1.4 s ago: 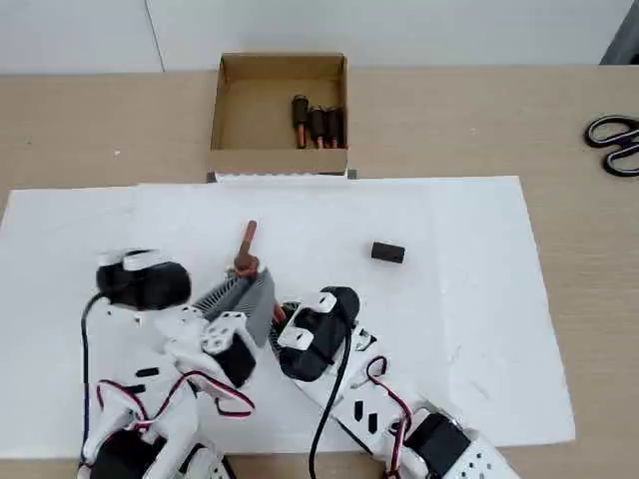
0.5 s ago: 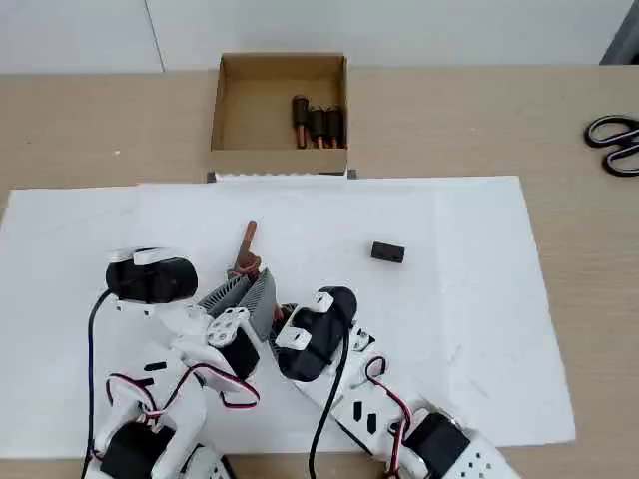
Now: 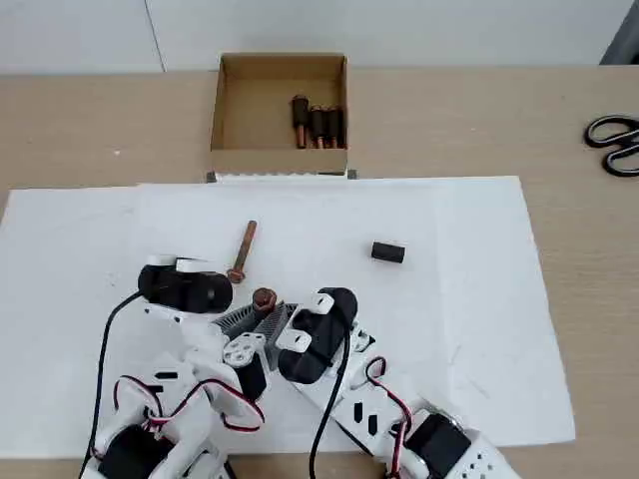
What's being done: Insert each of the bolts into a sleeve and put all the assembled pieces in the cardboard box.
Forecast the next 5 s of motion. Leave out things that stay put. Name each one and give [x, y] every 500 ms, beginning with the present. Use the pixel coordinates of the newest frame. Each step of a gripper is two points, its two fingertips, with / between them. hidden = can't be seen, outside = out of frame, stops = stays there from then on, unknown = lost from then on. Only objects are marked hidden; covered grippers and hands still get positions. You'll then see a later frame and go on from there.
copper bolt: [275, 315] [281, 318] [288, 321] [303, 301] [330, 246] [346, 214] hidden hidden [276, 117] [259, 114] [245, 114]
black sleeve: hidden hidden hidden [301, 297] [329, 244] [346, 213] hidden hidden [278, 107] [260, 104] [245, 104]
left gripper: [265, 302]/[285, 302] [258, 295]/[275, 296] [252, 287]/[265, 289] [238, 284]/[247, 287] [210, 287]/[219, 290] [194, 289]/[203, 291] [194, 289]/[203, 291] [194, 289]/[203, 291] [194, 289]/[203, 291] [191, 289]/[200, 291] [186, 288]/[195, 290]
right gripper: [270, 322]/[288, 304] [272, 319]/[289, 301] [273, 315]/[291, 298] [286, 293]/[304, 277] [314, 243]/[334, 230] [322, 173]/[341, 163] [301, 105]/[320, 98] [286, 103]/[307, 95] [284, 121]/[310, 110] [312, 153]/[336, 137] [355, 207]/[370, 184]

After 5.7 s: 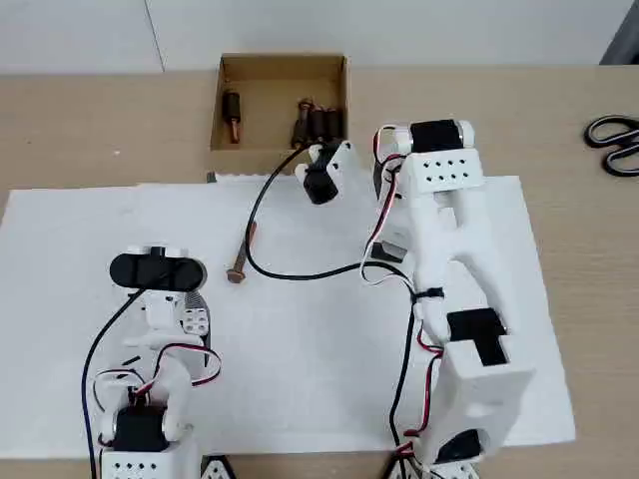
left gripper: [186, 288]/[195, 290] [186, 288]/[195, 290] [186, 288]/[195, 290] [182, 280]/[191, 282] [178, 271]/[188, 273] [186, 264]/[198, 268] [201, 259]/[218, 266] [216, 254]/[237, 263] [221, 252]/[245, 264] [220, 254]/[245, 266] [219, 260]/[245, 273]
right gripper: [382, 254]/[391, 225] [380, 264]/[389, 236] [380, 263]/[386, 244] [387, 241]/[397, 224] [394, 218]/[408, 203] [410, 232]/[426, 219] [432, 271]/[449, 258] [454, 310]/[472, 298] [463, 325]/[481, 314] stops

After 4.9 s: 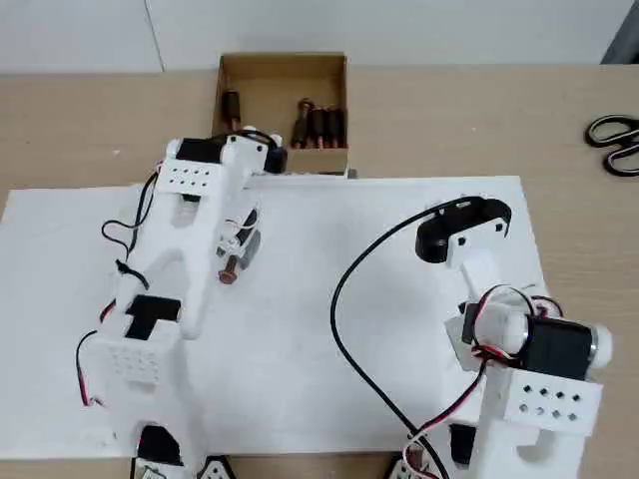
copper bolt: [236, 253] [238, 252] [231, 234] [185, 222] [165, 236] [166, 253] stops
left gripper: [219, 255]/[245, 268] [226, 265]/[243, 273] [222, 249]/[239, 250] [193, 224]/[191, 240] [177, 232]/[172, 251] [174, 241]/[170, 260] [161, 240]/[174, 253] [140, 234]/[165, 249] [131, 233]/[145, 262] [153, 238]/[163, 272] [168, 239]/[177, 270]

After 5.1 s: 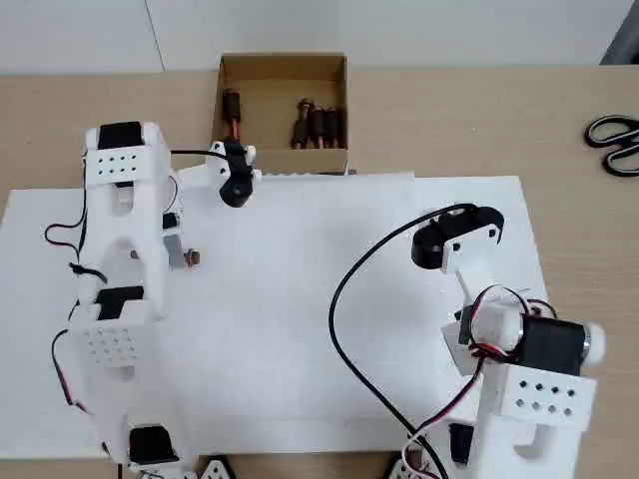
copper bolt: [167, 256] [167, 256] [167, 251] hidden hidden hidden hidden [229, 259] [252, 271] [280, 287] [292, 305]
left gripper: [171, 238]/[179, 269] [177, 247]/[183, 281] [176, 241]/[181, 259] [150, 232]/[159, 246] [125, 223]/[137, 232] [144, 228]/[158, 232] [173, 235]/[190, 235] [203, 243]/[221, 238] [233, 254]/[252, 249] [266, 266]/[285, 266] [280, 282]/[300, 286]
right gripper: [460, 328]/[478, 317] [460, 328]/[478, 317] [460, 328]/[478, 317] [465, 320]/[484, 308] [470, 311]/[489, 299] [420, 311]/[440, 298] [356, 312]/[376, 298] [292, 314]/[313, 298] [279, 316]/[299, 300] stops

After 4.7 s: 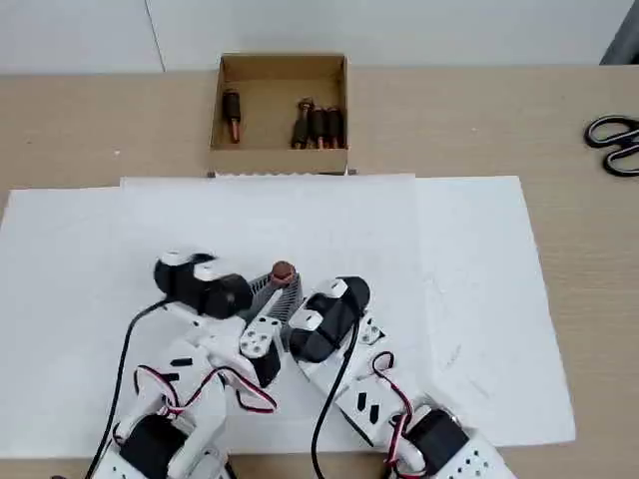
copper bolt: [291, 294] [294, 311] [295, 314] [293, 313] [299, 316] [323, 295] [350, 260] hidden hidden hidden hidden
black sleeve: hidden hidden [292, 312] [291, 313] [296, 311] [322, 292] [348, 256] hidden hidden hidden hidden
left gripper: [280, 271]/[299, 274] [281, 288]/[302, 294] [279, 290]/[303, 300] [269, 284]/[311, 309] [242, 268]/[286, 288] [185, 258]/[196, 259] [184, 285]/[194, 287] stops
right gripper: [280, 318]/[299, 301] [279, 318]/[298, 302] [279, 318]/[298, 302] [279, 317]/[299, 300] [284, 314]/[303, 298] [306, 291]/[329, 277] [327, 236]/[354, 225] [314, 156]/[337, 145] [294, 113]/[312, 100] [262, 125]/[272, 109] [250, 122]/[265, 89]

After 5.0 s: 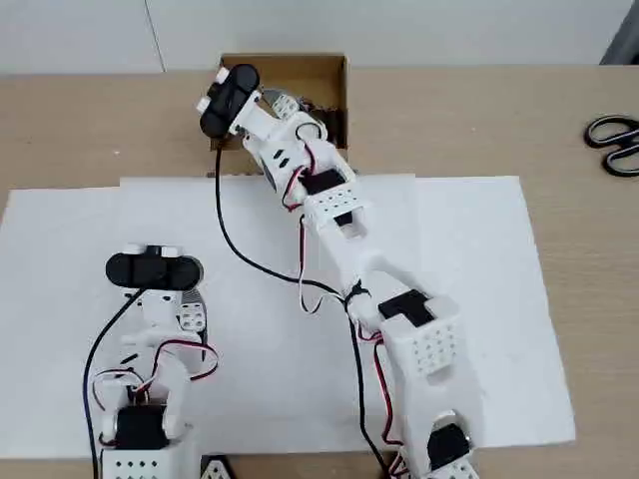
right gripper: [250, 122]/[265, 89] [321, 116]/[340, 94] [396, 126]/[418, 114] [471, 197]/[490, 192] [473, 261]/[486, 258] [441, 279]/[452, 276] [415, 294]/[425, 291] stops

